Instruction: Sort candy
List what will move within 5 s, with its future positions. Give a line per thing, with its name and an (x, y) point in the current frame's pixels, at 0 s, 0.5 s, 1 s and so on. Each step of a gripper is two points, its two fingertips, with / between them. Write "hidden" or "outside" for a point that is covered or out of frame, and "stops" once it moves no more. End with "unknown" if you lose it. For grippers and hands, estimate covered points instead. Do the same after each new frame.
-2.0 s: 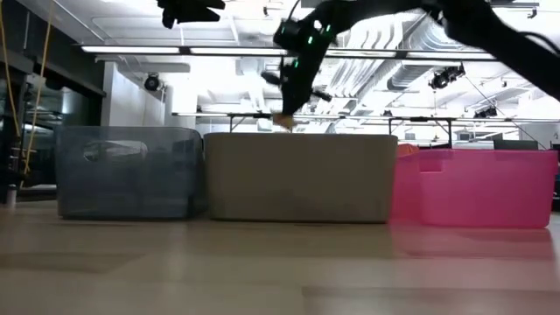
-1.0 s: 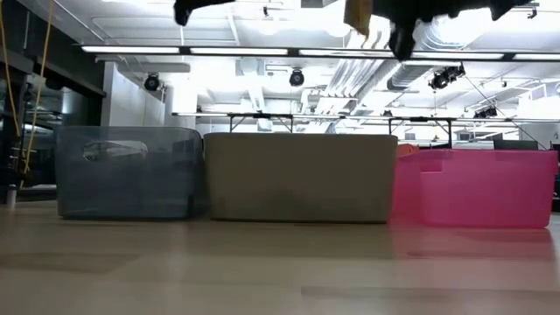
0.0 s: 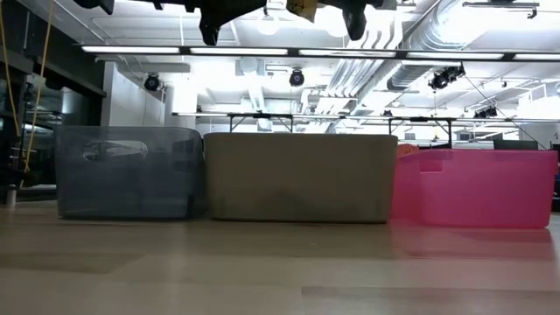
yellow candy packet: (302, 4) (302, 3) (302, 3) (301, 4) (298, 14) (295, 23) (310, 39) hidden hidden hidden hidden
robot's left gripper: (266, 0)/outside outside outside outside (266, 2)/outside (265, 9)/outside (265, 9)/outside (265, 11)/outside outside outside (252, 1)/outside
robot's right gripper: outside outside outside outside outside (295, 23)/(295, 24) (309, 33)/(308, 64) (312, 43)/(312, 68) (342, 38)/(341, 65) outside outside

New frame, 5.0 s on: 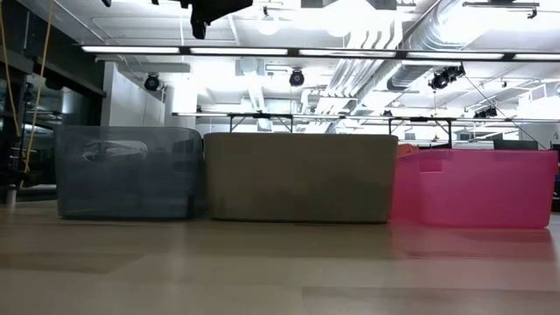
red candy packet: hidden hidden hidden hidden (314, 21) (208, 27) (185, 46) (191, 76) (200, 108) (189, 151) (163, 187)
robot's right gripper: outside outside outside outside (309, 14)/(309, 14) (205, 17)/(205, 17) (188, 46)/(189, 48) (186, 45)/(198, 70) (193, 96)/(205, 113) (208, 128)/(219, 138) (191, 75)/(201, 87)

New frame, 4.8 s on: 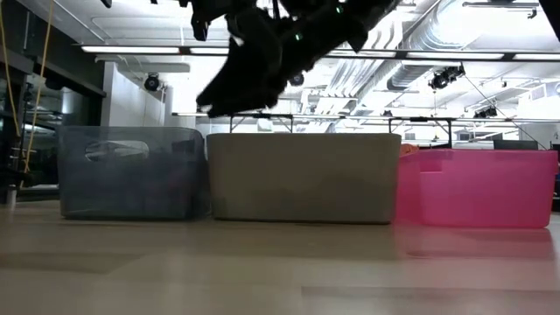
robot's left gripper: outside outside (237, 12)/outside (244, 20)/(245, 0) (255, 14)/outside (255, 17)/outside (264, 92)/(274, 83) (276, 163)/(286, 161) (273, 193)/(285, 194) (269, 193)/(270, 193) (256, 94)/(256, 94)
robot's right gripper: (201, 102)/(211, 114) (228, 90)/(231, 98) (367, 100)/(363, 112) (353, 21)/(355, 51) (327, 9)/(328, 37) (323, 8)/(322, 34) outside/(327, 23) outside/(328, 26) outside/(328, 27) outside/(328, 28) (328, 3)/(329, 30)

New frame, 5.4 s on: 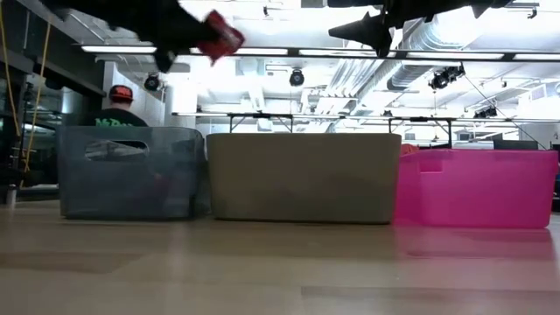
red candy packet with white lettering: (219, 38) (192, 57) (169, 49) (136, 154) (165, 188) stops
robot's left gripper: (215, 43)/(215, 43) (190, 67)/(189, 59) (175, 51)/(173, 24) (159, 91)/(174, 65) outside outside outside outside outside outside outside
robot's right gripper: (328, 6)/(329, 33) (328, 6)/(329, 33) (328, 6)/(329, 33) (328, 1)/(328, 30) outside/(327, 19) outside/(326, 13) outside/(325, 0) outside/(325, 5) (332, 1)/(330, 33) stops

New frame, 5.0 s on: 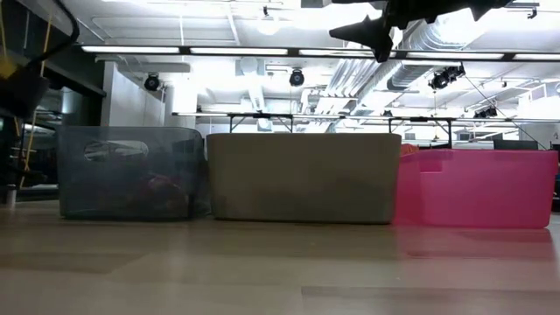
red candy packet: hidden (17, 10) (141, 27) (186, 77) (180, 149) (177, 192) stops
robot's left gripper: outside outside (177, 17)/(177, 17) (182, 52)/(182, 47) (179, 47)/(179, 20) (176, 66)/(171, 49) outside outside stops
robot's right gripper: (332, 2)/(330, 34) outside outside outside outside outside outside outside outside outside outside

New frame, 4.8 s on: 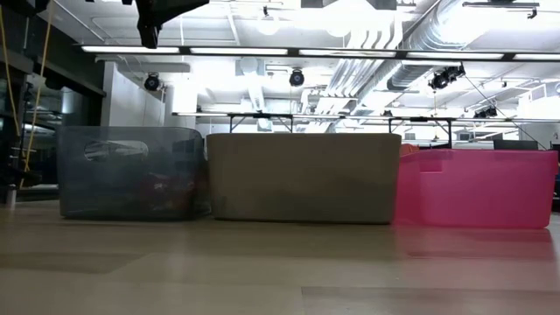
red-orange candy packet: hidden hidden (327, 10) (210, 47) (160, 67) (140, 191) stops
robot's left gripper: outside outside outside outside outside outside outside outside outside (212, 4)/outside (210, 33)/(217, 7)
robot's right gripper: outside outside (298, 8)/(298, 9) (167, 33)/(167, 34) (155, 55)/(162, 65) (158, 53)/(177, 75) (271, 43)/(275, 57) (382, 57)/(386, 81) (359, 5)/(363, 43) stops

